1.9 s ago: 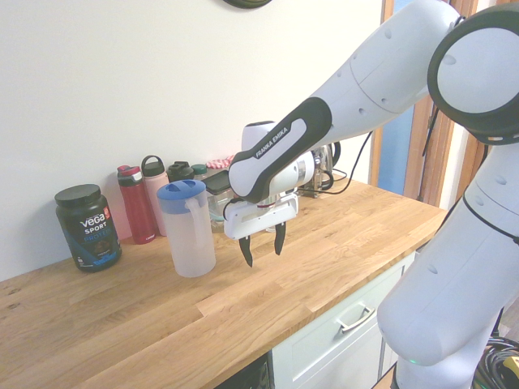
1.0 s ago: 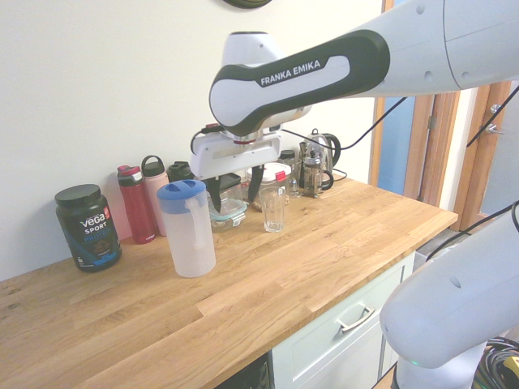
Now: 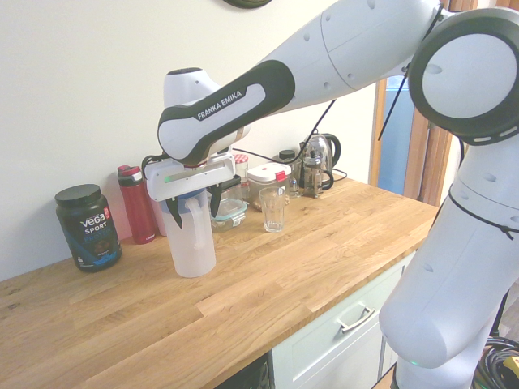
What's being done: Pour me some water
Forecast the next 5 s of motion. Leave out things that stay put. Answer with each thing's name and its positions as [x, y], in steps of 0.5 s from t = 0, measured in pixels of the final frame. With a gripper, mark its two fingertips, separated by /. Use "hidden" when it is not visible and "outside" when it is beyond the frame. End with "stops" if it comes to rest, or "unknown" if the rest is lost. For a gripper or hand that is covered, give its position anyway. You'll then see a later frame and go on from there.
translucent pitcher with blue lid: [187, 229] [187, 229] [185, 229] [183, 226] [187, 218] [197, 188] [249, 154] [280, 148] [294, 151] [304, 157] [305, 174]
robot gripper: [182, 229]/[214, 218] [185, 232]/[207, 224] [188, 233]/[201, 229] [189, 230]/[199, 226] [193, 221]/[202, 217] [208, 189]/[215, 185] [270, 149]/[276, 147] [302, 140]/[305, 138] [315, 143]/[318, 140] [323, 147]/[325, 144] [323, 163]/[325, 161]

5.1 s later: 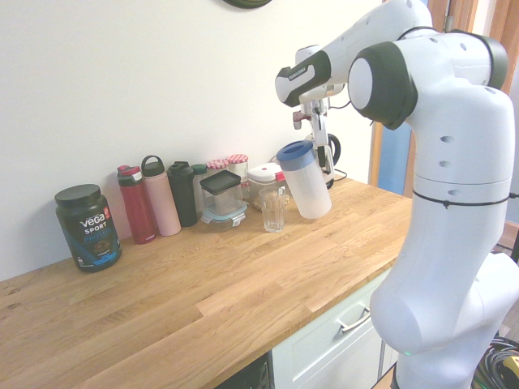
translucent pitcher with blue lid: [305, 178] [311, 183] [314, 184] [314, 183] [315, 178] [314, 177] [311, 179] [310, 179] [305, 170] [279, 149] [223, 156]
robot gripper: [323, 168]/[325, 165] [329, 171]/[332, 169] [331, 171]/[334, 169] [329, 170]/[332, 168] [327, 163]/[330, 161] [324, 160]/[327, 158] [320, 160]/[323, 158] [319, 160]/[322, 158] [317, 151]/[319, 149] [297, 131]/[300, 128] [244, 142]/[249, 139]

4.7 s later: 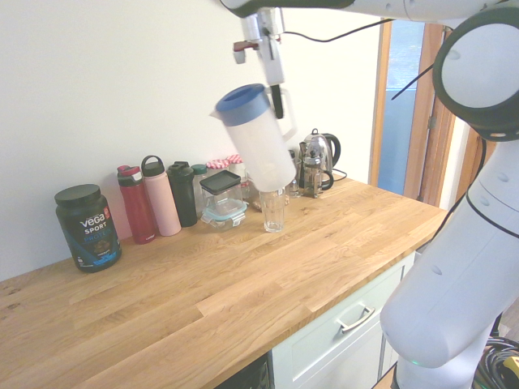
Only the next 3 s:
translucent pitcher with blue lid: [257, 136] [192, 174] [188, 210] [195, 220] [195, 224] [191, 228] [188, 227]
robot gripper: [280, 118]/[283, 115] [213, 163]/[219, 159] [201, 209]/[208, 205] [204, 224]/[211, 220] [203, 227]/[211, 223] [198, 229]/[207, 225] [195, 227]/[207, 222]

